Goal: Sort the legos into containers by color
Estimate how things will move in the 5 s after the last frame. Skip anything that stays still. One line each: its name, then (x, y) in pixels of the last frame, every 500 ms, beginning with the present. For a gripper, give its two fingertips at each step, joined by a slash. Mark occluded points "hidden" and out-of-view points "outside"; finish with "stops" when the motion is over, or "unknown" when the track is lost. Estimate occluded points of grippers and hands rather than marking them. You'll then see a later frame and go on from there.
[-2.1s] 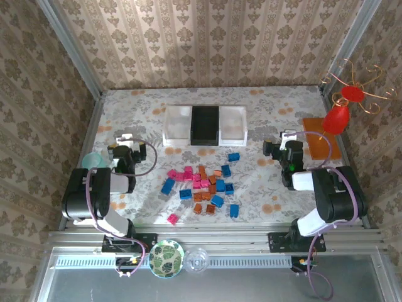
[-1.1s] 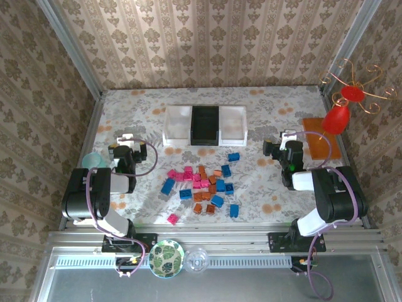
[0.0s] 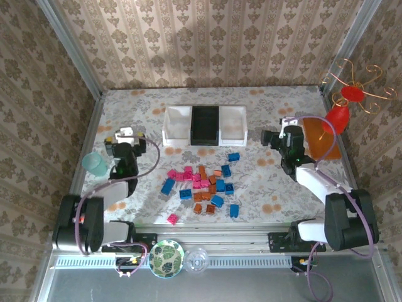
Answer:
blue lego brick: (234, 211) (234, 211) (234, 211) (234, 211) (234, 211) (234, 211) hidden hidden hidden hidden (227, 124)
robot's left gripper: (113, 137)/(136, 134) (104, 131)/(124, 120) (121, 129)/(136, 121) (141, 140)/(155, 135) (142, 143)/(157, 139) (146, 149)/(164, 146) (148, 158)/(166, 155) (148, 161)/(166, 159) (147, 163)/(166, 160) (147, 173)/(165, 169) (154, 184)/(173, 184)
robot's right gripper: (267, 131)/(289, 132) (252, 125)/(269, 134) (245, 123)/(255, 126) (243, 129)/(248, 130) (242, 130)/(247, 131) (235, 150)/(251, 151) (229, 208)/(246, 203) (231, 209)/(240, 206) (235, 164)/(242, 163) (228, 122)/(235, 123) (225, 128)/(239, 130)

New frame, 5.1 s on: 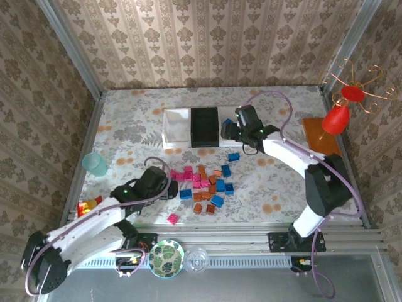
long blue lego brick: hidden hidden hidden (184, 158) hidden hidden (234, 127) stops
robot's left gripper: (155, 185)/(173, 185) (157, 185)/(172, 186) (165, 185)/(172, 186) (178, 164)/(184, 165) (225, 120)/(231, 120) (229, 115)/(241, 116) (208, 113)/(227, 116) (160, 145)/(182, 147) (132, 152)/(157, 151) stops
robot's right gripper: (226, 130)/(240, 132) (227, 138)/(241, 140) (228, 137)/(242, 139) (236, 141)/(250, 144) (245, 153)/(259, 157) (247, 157)/(263, 160) (236, 166)/(251, 166) (189, 205)/(200, 194) (171, 223)/(180, 209) (170, 226)/(177, 212) (174, 217)/(178, 211)

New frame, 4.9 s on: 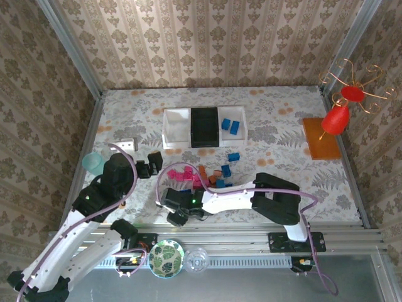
pink lego brick: (172, 174) (172, 174) hidden hidden hidden hidden hidden hidden (200, 135) stops
robot's left gripper: (131, 154)/(156, 153) (132, 155)/(157, 154) (142, 160)/(165, 159) (156, 166)/(175, 165) (164, 170)/(178, 169) (163, 173)/(171, 171) (177, 163)/(182, 162) (204, 119)/(209, 119) (197, 118)/(214, 119) (179, 148)/(199, 151) (169, 159)/(189, 161)
robot's right gripper: (173, 218)/(177, 211) (186, 177)/(191, 173) (199, 127)/(206, 125) (197, 130)/(213, 128) (209, 148)/(225, 145) (212, 152)/(228, 149) (222, 154)/(238, 152) (235, 164)/(251, 163) (236, 168)/(253, 168) (230, 160)/(247, 160) (226, 155)/(242, 156)

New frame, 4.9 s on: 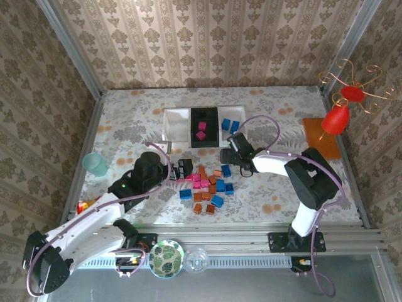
pink lego brick: (180, 177) (180, 177) (180, 177) (180, 177) hidden hidden hidden hidden hidden hidden (209, 129)
robot's left gripper: (170, 158)/(190, 160) (167, 158)/(187, 160) (162, 159)/(182, 160) (158, 163)/(179, 164) (164, 174)/(181, 174) (170, 179)/(183, 180) (170, 177)/(181, 176) (174, 171)/(180, 171) (196, 133)/(202, 133) (197, 122)/(211, 123) (189, 139)/(209, 142)
robot's right gripper: (226, 155)/(243, 155) (231, 157)/(241, 157) (231, 132)/(241, 132) (226, 118)/(236, 119) (226, 122)/(242, 124) (226, 138)/(242, 138) (226, 137)/(243, 137) (228, 141)/(245, 141) (235, 149)/(251, 150) (235, 160)/(251, 160) (222, 180)/(237, 177)

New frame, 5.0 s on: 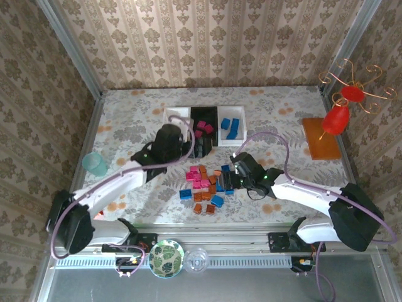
blue lego brick: (229, 188) hidden hidden hidden (227, 133) stops
blue lego brick: (185, 194) (185, 194) (185, 194) (185, 194) (185, 194) (185, 194) hidden hidden hidden hidden (232, 127)
robot's left gripper: (189, 138)/(209, 141) (176, 158)/(196, 160) (174, 160)/(194, 162) (172, 166)/(192, 168) (168, 172)/(188, 173) (173, 185)/(190, 189) (174, 189)/(191, 194) (177, 189)/(187, 192) (210, 145)/(220, 148) (229, 118)/(238, 119) (224, 117)/(241, 119)
robot's right gripper: (222, 180)/(237, 177) (224, 188)/(235, 186) (237, 184)/(243, 183) (233, 133)/(239, 133) (226, 122)/(236, 124) (225, 132)/(238, 133) (228, 139)/(241, 140) (230, 142)/(243, 143) (243, 159)/(256, 161) (248, 166)/(261, 169) (248, 167)/(262, 169)

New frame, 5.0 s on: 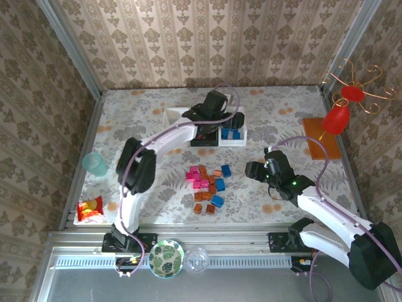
orange lego brick: (202, 169) (202, 169) hidden hidden hidden hidden hidden hidden hidden (182, 122) (182, 122)
pink lego brick: (194, 169) (194, 169) (194, 169) (194, 169) (191, 167) (188, 164) (188, 164) (188, 164) (188, 164) (188, 164) hidden
robot's left gripper: (224, 117)/(241, 119) (195, 135)/(215, 140) (162, 167)/(183, 169) (155, 169)/(177, 171) (154, 171)/(176, 172) (154, 171)/(176, 172) (150, 170)/(172, 170) (146, 171)/(169, 172) (150, 173)/(172, 174) (172, 171)/(189, 172) (179, 165)/(192, 164)
robot's right gripper: (248, 166)/(262, 169) (227, 172)/(241, 172) (201, 170)/(212, 167) (197, 170)/(205, 167) (197, 168)/(205, 166) (200, 171)/(206, 169) (197, 154)/(201, 153) (177, 129)/(181, 129) (173, 122)/(184, 121) (199, 143)/(211, 142) (217, 154)/(229, 153)

